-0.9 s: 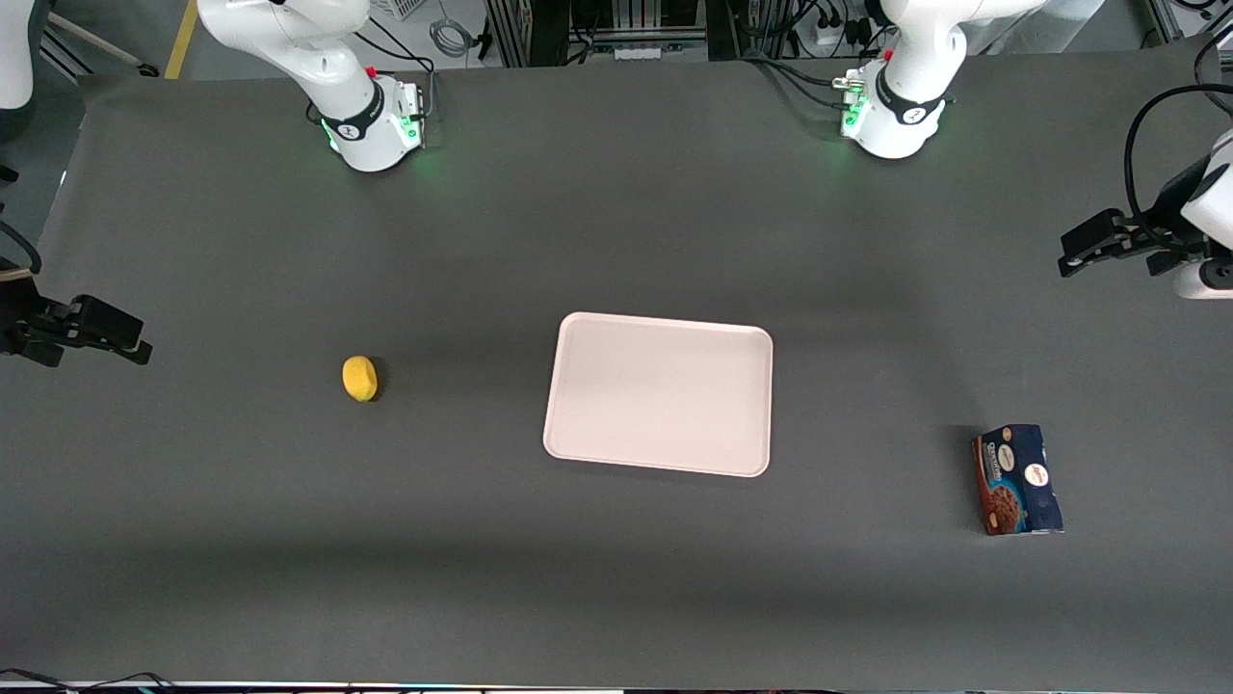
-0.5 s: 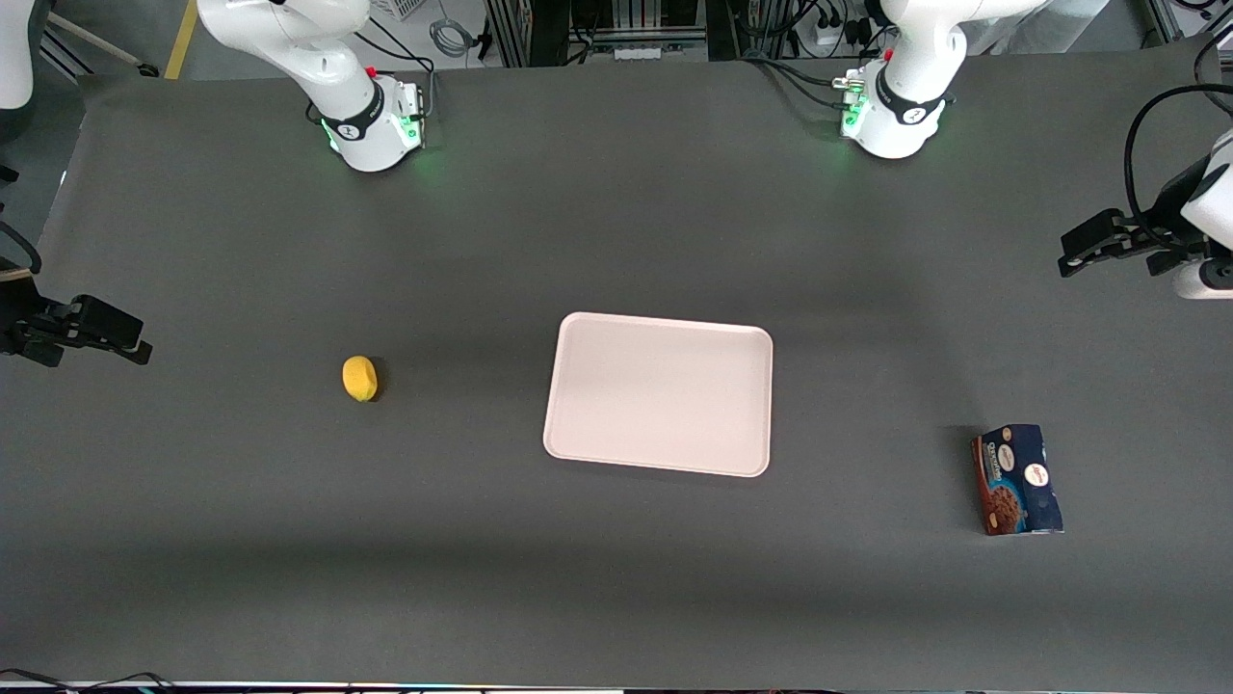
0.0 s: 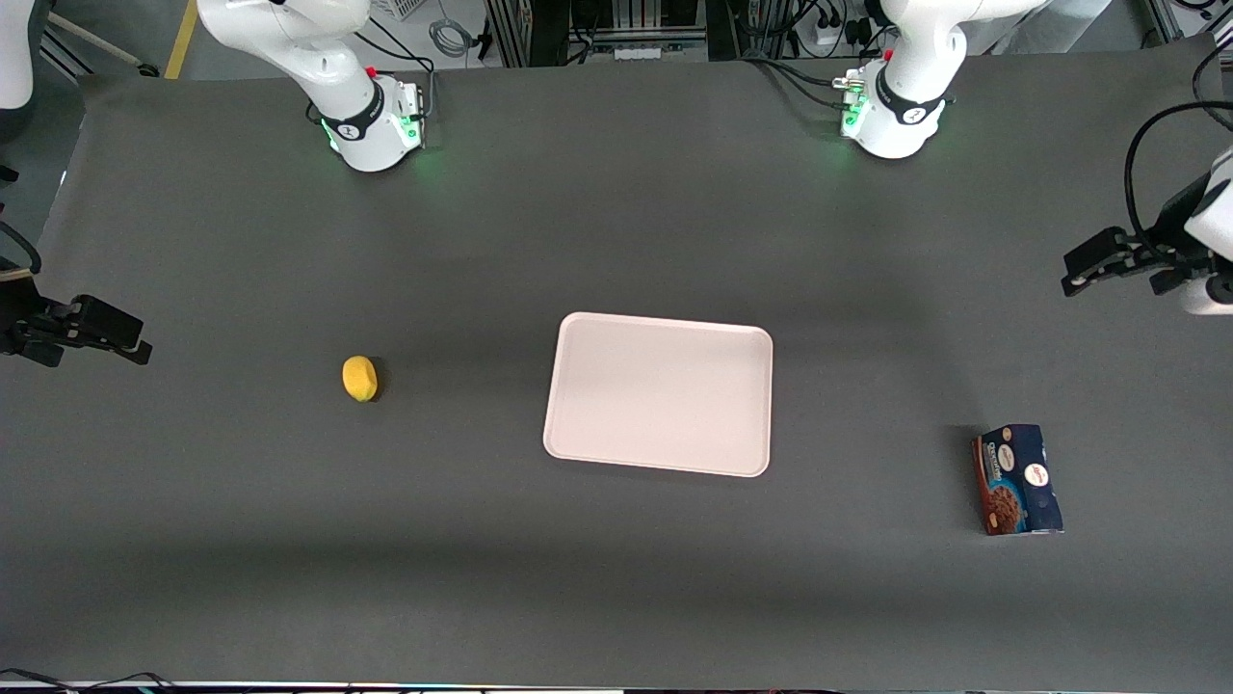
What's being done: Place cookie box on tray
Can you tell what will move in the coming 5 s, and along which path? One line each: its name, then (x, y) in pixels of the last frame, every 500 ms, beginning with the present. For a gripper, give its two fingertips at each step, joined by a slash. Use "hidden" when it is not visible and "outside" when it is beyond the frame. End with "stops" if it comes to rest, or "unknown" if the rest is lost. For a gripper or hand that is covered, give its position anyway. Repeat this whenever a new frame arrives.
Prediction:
blue cookie box: (1017, 480) (1017, 480) (1017, 480) (1017, 480) (1017, 480) (1016, 480) (1015, 481) (1016, 470) (988, 431) (862, 386) (786, 382)
right gripper: (1067, 260)/(1065, 289) (1058, 345)/(1060, 370) (1009, 410)/(1021, 431) (988, 444)/(1008, 464) (984, 452)/(1013, 471) (985, 458)/(1016, 472) (991, 463)/(1015, 472) (993, 448)/(1016, 458) (964, 401)/(988, 414) (837, 357)/(866, 367) (766, 369)/(798, 372)

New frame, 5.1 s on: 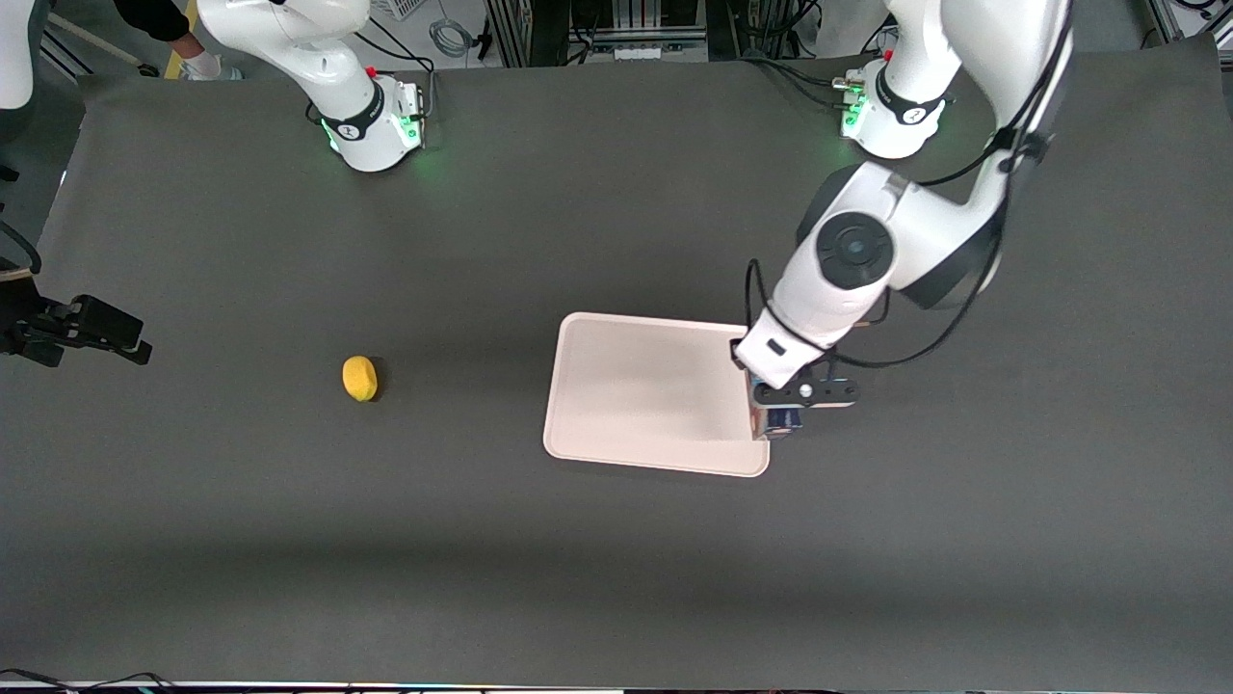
blue cookie box: (774, 384) (741, 395) stops
right gripper: (755, 374)/(788, 376) (725, 390)/(758, 392) (720, 394)/(753, 396) (719, 395)/(753, 397) (705, 392)/(766, 397) (698, 390)/(770, 396) (740, 391)/(795, 401) (882, 366)/(890, 392) (1033, 313)/(1040, 342) (1062, 261)/(1066, 292) (1053, 241)/(1055, 273)

